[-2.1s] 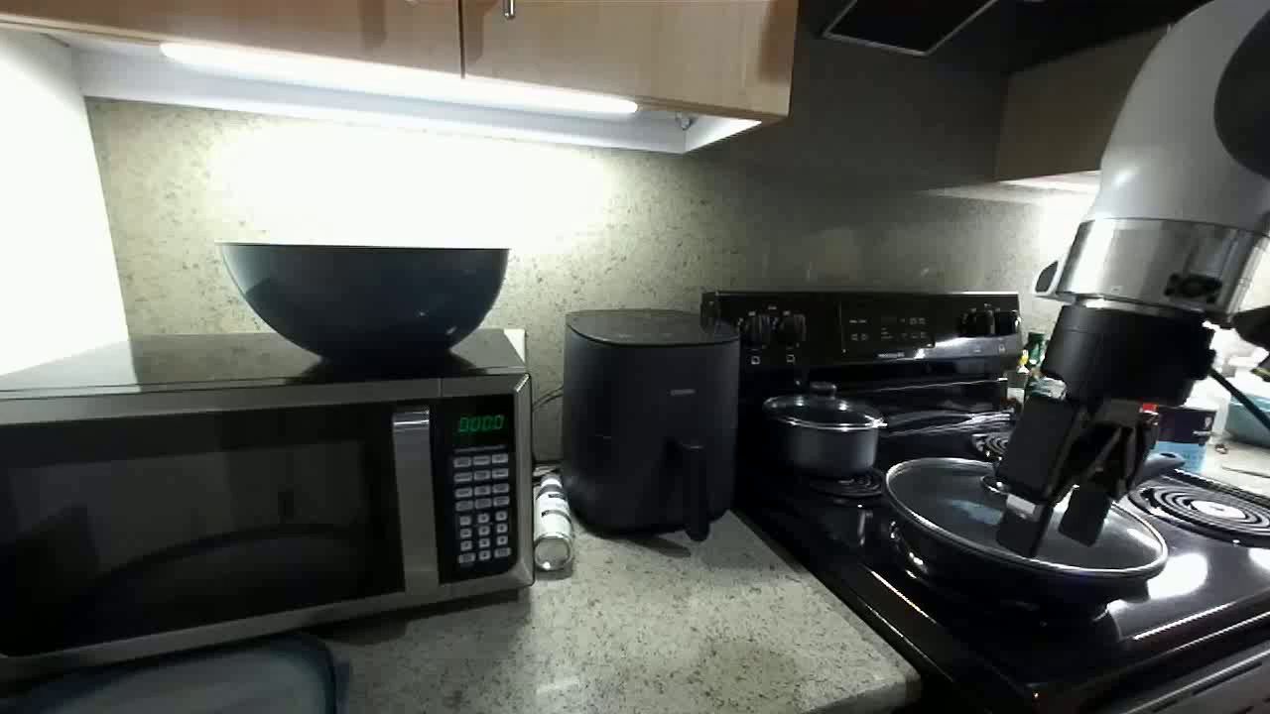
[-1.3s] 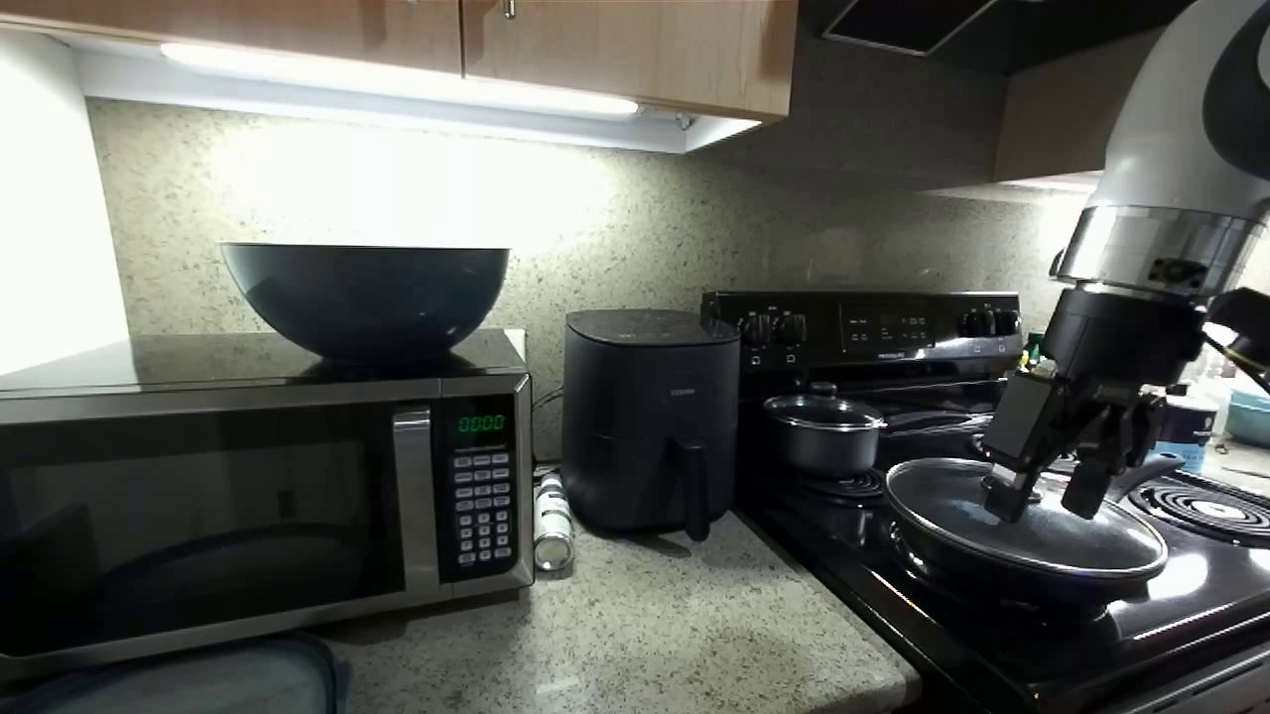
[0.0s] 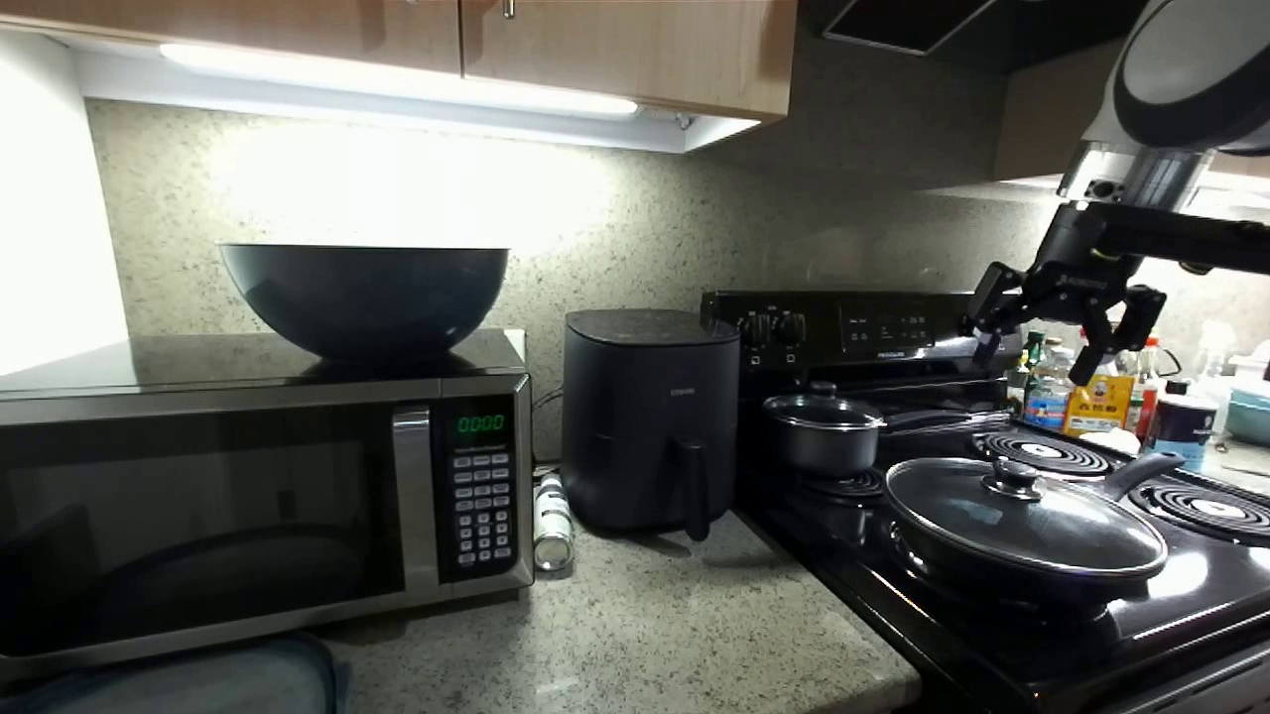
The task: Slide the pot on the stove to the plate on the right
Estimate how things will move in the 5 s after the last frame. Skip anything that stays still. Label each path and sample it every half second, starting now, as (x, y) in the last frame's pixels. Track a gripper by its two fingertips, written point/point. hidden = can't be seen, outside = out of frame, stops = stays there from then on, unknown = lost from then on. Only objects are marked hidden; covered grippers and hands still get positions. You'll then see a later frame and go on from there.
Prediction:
gripper: (1072, 382)/(982, 367) (1055, 352)/(971, 335) (1049, 361)/(968, 343) (1009, 383)/(940, 365) (1000, 385)/(934, 367) (986, 398)/(924, 384) (973, 396)/(914, 384) (973, 395)/(915, 383) (955, 402)/(901, 386) (971, 420)/(917, 408) (971, 419)/(917, 408)

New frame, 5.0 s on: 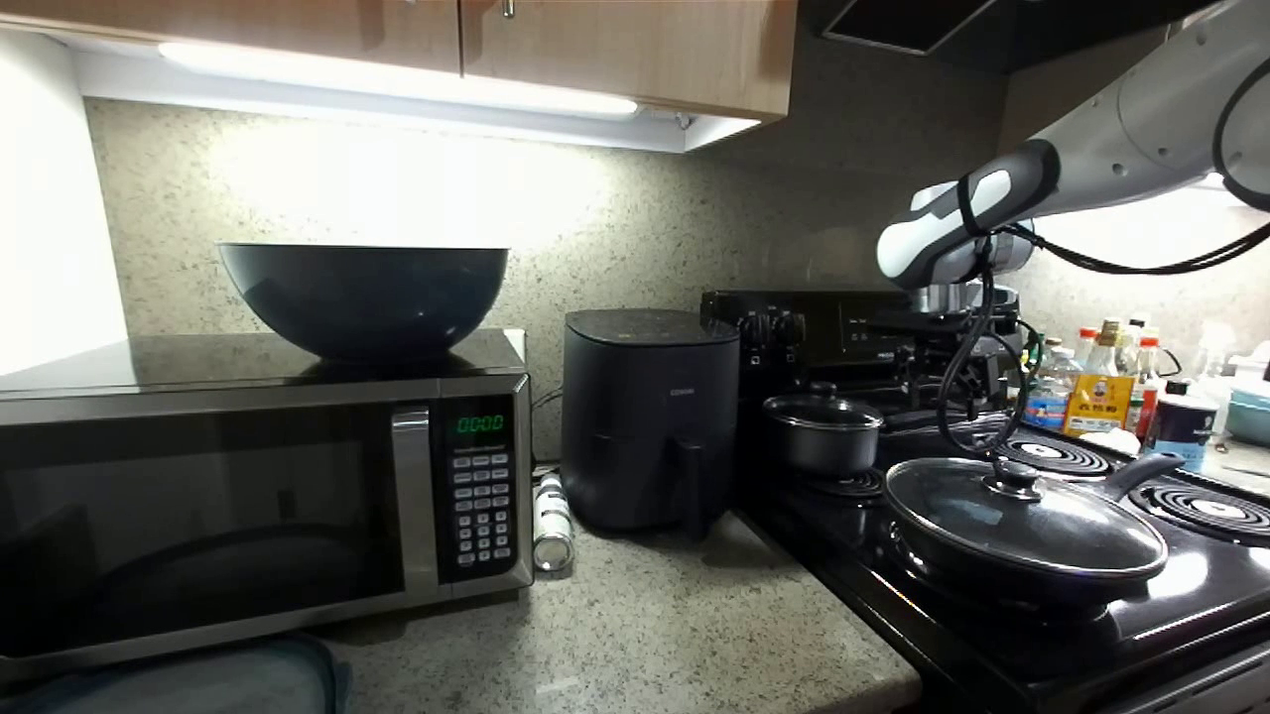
gripper: (971, 419)/(917, 408) (962, 428)/(918, 412) (961, 425)/(919, 408) (964, 432)/(924, 415) (953, 441)/(925, 429) (953, 441)/(945, 438) (1011, 471)/(1011, 471) (1025, 478)/(1021, 476) (1009, 455)/(984, 445) (981, 447)/(938, 433) (972, 451)/(940, 439)

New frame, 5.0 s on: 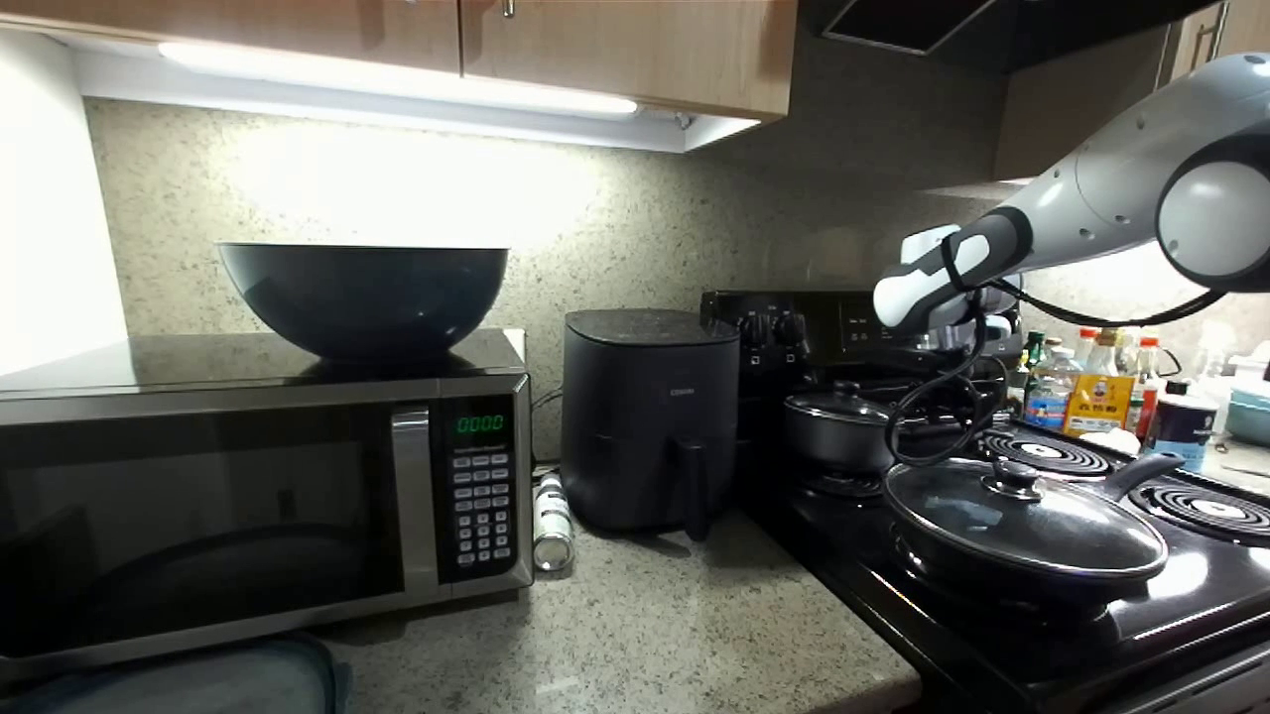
small grey saucepan with glass lid: (849, 430) (857, 430) (884, 432) (893, 433) (895, 434) (894, 434) (893, 434) (893, 434) (896, 434) (901, 434) (932, 434)
gripper: (972, 451)/(940, 439) (966, 445)/(956, 439) (1030, 464)/(1030, 464) (1074, 474)/(1073, 473) (1077, 475)/(1070, 469) (1074, 473)/(1063, 462) (1051, 443)/(1023, 420) (1045, 442)/(1010, 416) (997, 439)/(962, 416) (987, 443)/(968, 433) (1026, 444)/(1011, 433)

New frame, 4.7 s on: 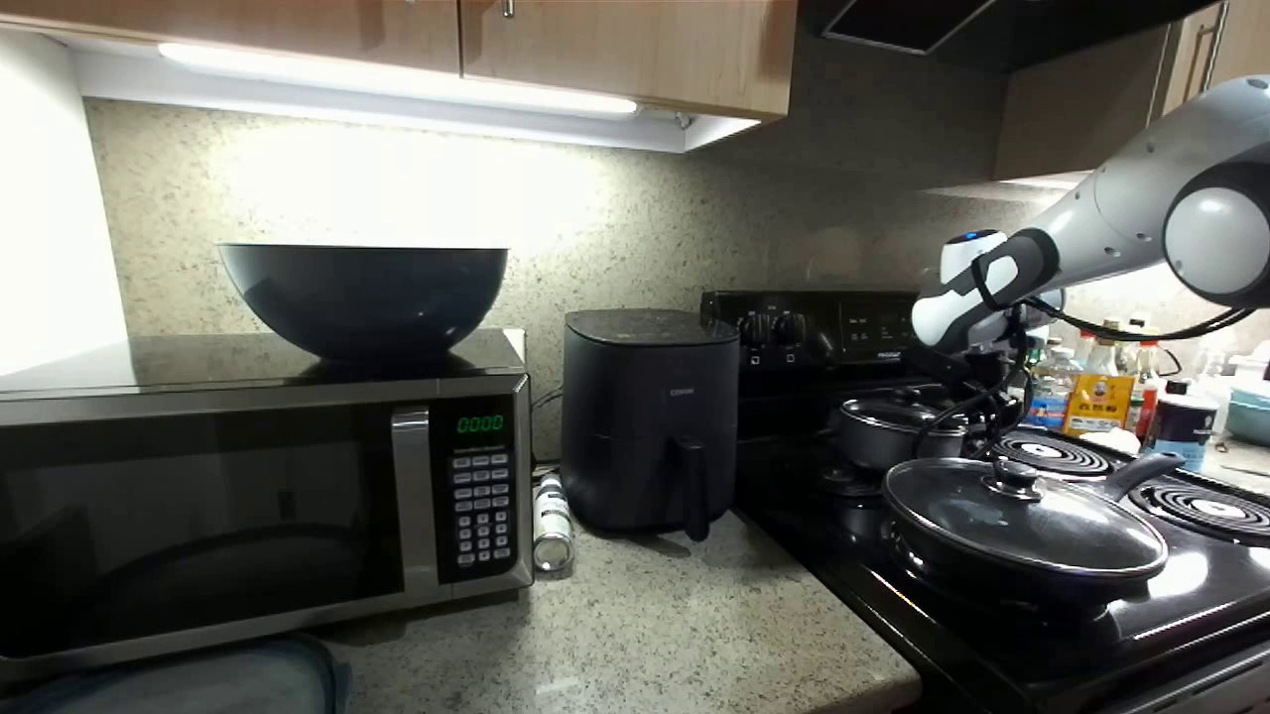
small grey saucepan with glass lid: (903, 434) (955, 434) (990, 435) (997, 436) (1044, 437) (1058, 440) (1069, 441) (1064, 434) (1058, 428) stops
gripper: (994, 442)/(978, 432) (1062, 448)/(1047, 438) (1101, 453)/(1088, 443) (1101, 449)/(1089, 439) (1180, 472)/(1173, 463) (1215, 477)/(1211, 468) (1204, 468)/(1200, 458) (1177, 460)/(1183, 451) (1153, 453)/(1165, 445) (1152, 453)/(1164, 444) (1154, 446)/(1175, 429)

